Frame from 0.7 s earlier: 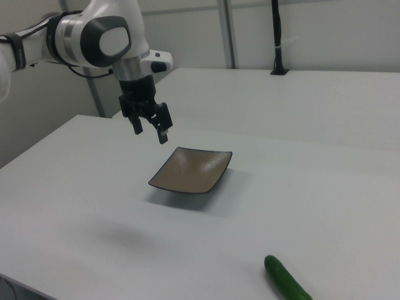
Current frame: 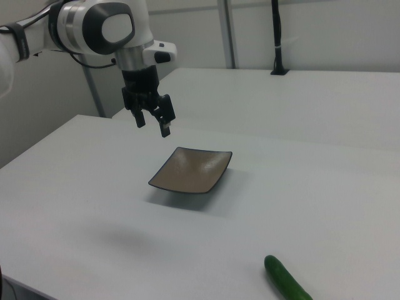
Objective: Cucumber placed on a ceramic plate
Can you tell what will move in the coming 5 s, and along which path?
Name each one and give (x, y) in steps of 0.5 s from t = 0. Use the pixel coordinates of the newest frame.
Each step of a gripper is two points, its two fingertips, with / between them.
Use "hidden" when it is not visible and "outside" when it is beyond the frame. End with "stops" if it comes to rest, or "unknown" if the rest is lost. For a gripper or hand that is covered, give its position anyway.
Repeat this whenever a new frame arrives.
green cucumber: (289, 283) (289, 283) (289, 283) (289, 283) (289, 283) (289, 283) (275, 262) (253, 229) (231, 197) (209, 180) (187, 171)
gripper: (166, 136)/(143, 128) (183, 152)/(150, 148) (231, 175)/(190, 185) (269, 209)/(228, 224) (315, 267)/(276, 285) (307, 280)/(270, 295) (298, 287)/(281, 294) (299, 267)/(283, 273) (251, 197)/(236, 200) (207, 184)/(194, 185) (195, 171)/(185, 168)

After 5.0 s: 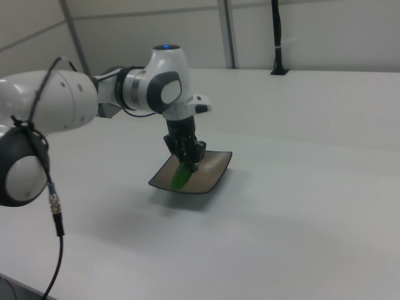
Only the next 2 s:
gripper: (195, 172)/(185, 168) (202, 172)/(186, 162) (197, 153)/(180, 143) (160, 146)/(142, 137) (163, 154)/(140, 149)

